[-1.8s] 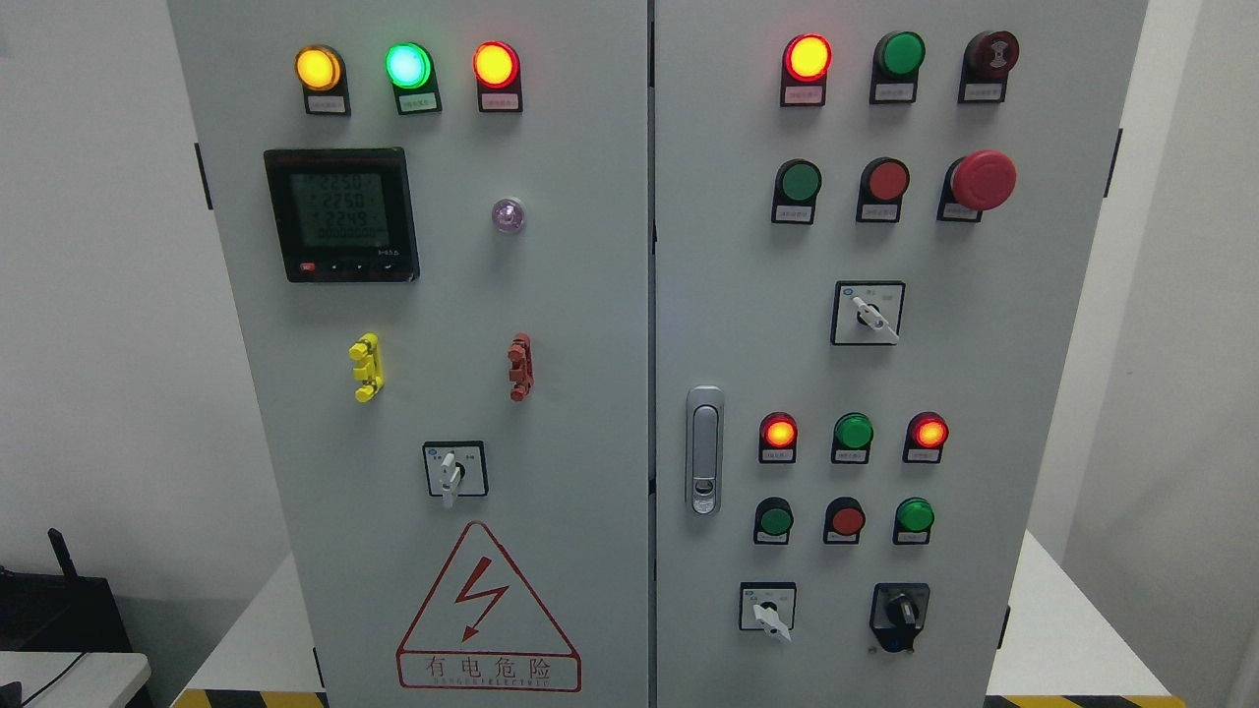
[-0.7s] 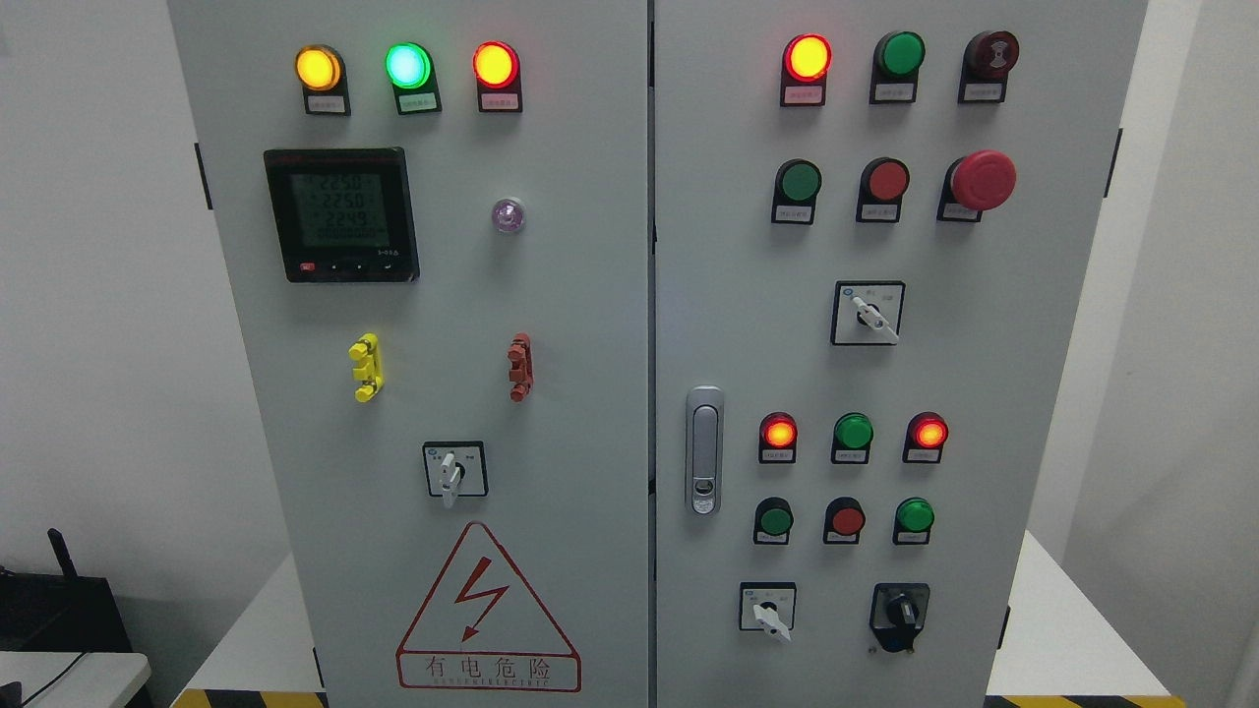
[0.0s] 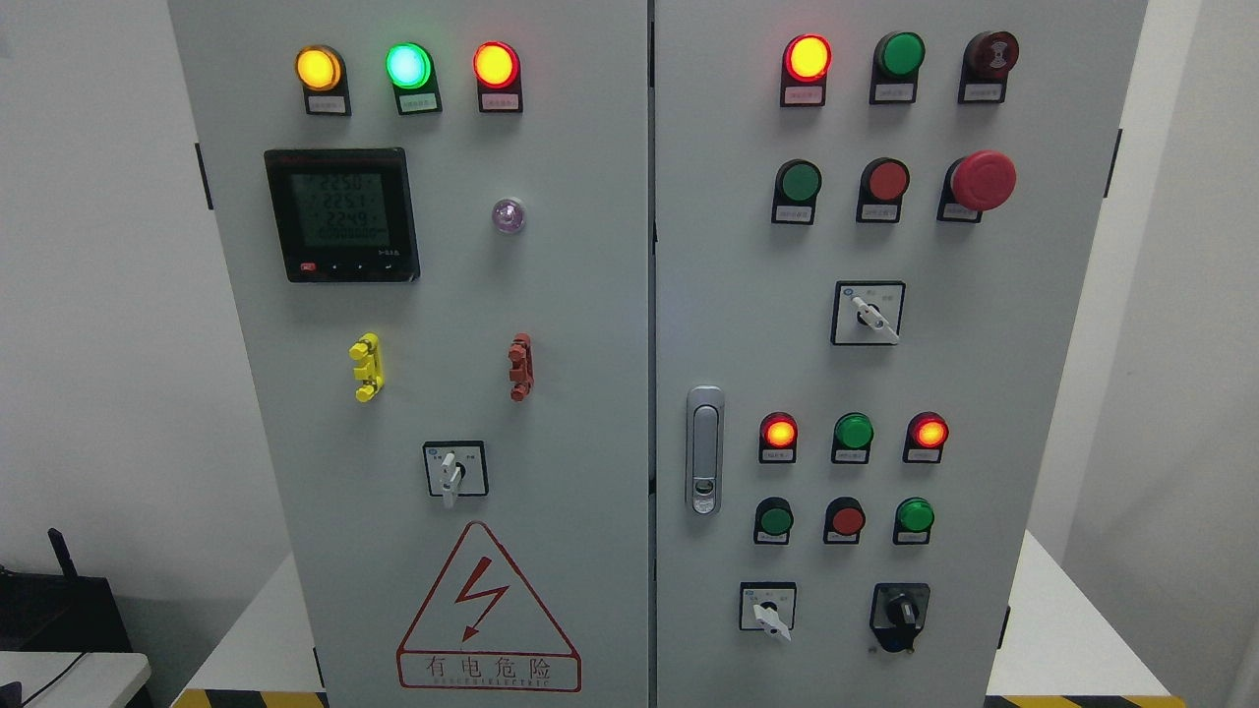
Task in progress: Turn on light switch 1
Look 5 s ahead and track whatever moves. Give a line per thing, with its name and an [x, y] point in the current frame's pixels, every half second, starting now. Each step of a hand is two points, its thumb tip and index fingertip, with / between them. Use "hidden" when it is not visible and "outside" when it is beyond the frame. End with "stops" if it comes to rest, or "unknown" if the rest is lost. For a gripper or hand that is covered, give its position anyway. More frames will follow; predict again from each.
left robot hand: outside outside outside outside outside outside [211, 696]/[218, 682] [267, 669]/[258, 665] [339, 623]/[318, 631] [377, 581]/[355, 597] [395, 549]/[373, 575]

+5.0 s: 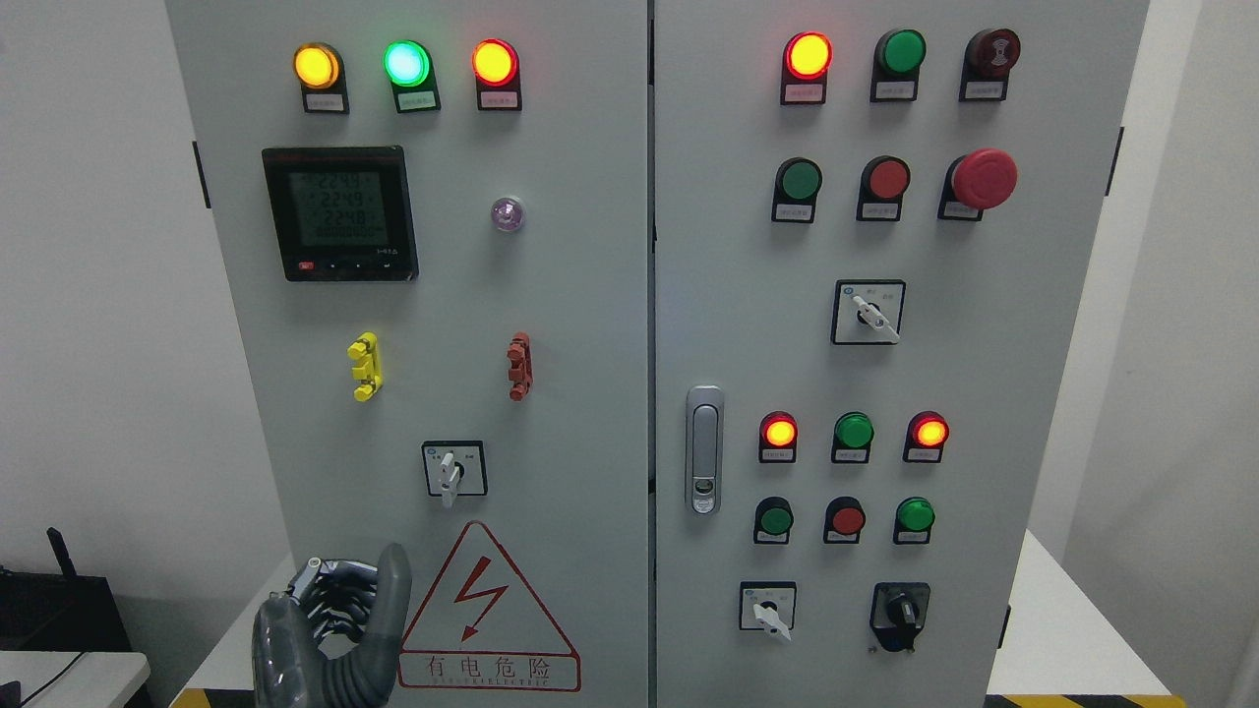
left robot hand: [395, 549]/[374, 574] [419, 523]/[398, 550] [442, 501]/[418, 530] [455, 496]/[424, 522] [459, 489]/[427, 515] [463, 481]/[431, 508] [467, 476]/[435, 503] [469, 472]/[438, 498] stops

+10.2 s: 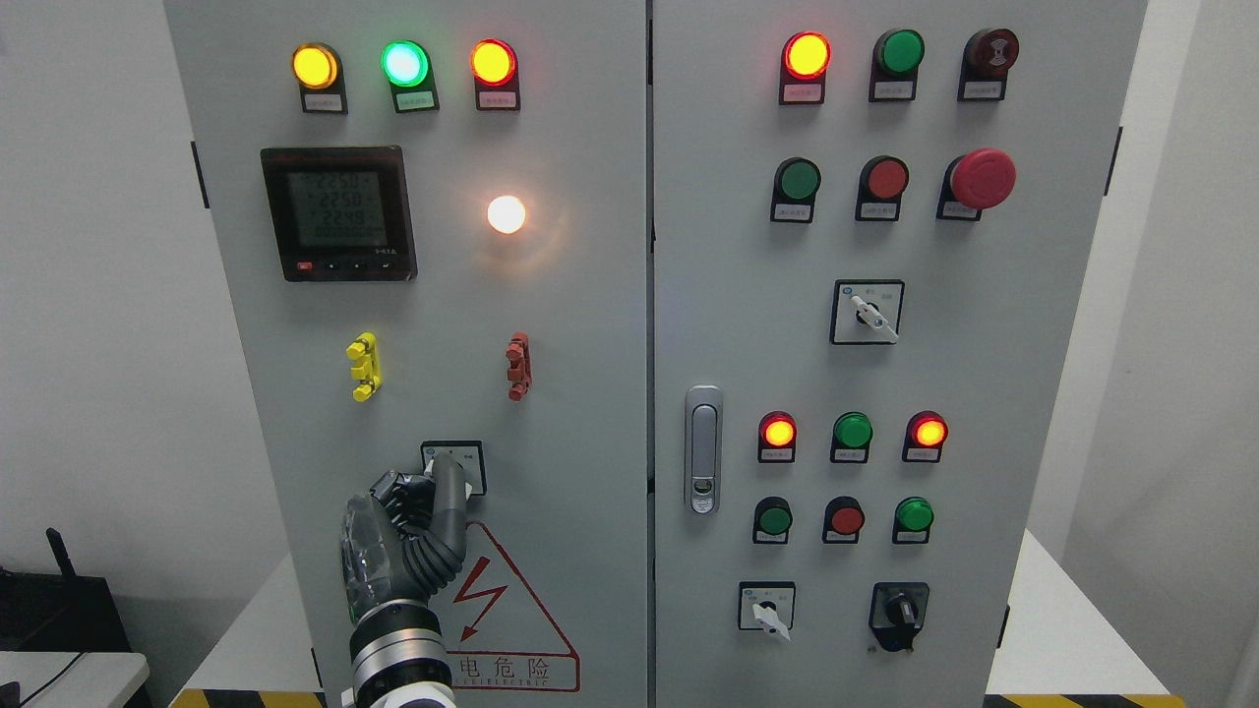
left robot hand: [447, 456]/[431, 480] [449, 452]/[429, 480] [460, 449]/[429, 481] [464, 456]/[430, 488] [463, 479]/[434, 514] [466, 517]/[437, 549] outside outside outside outside outside

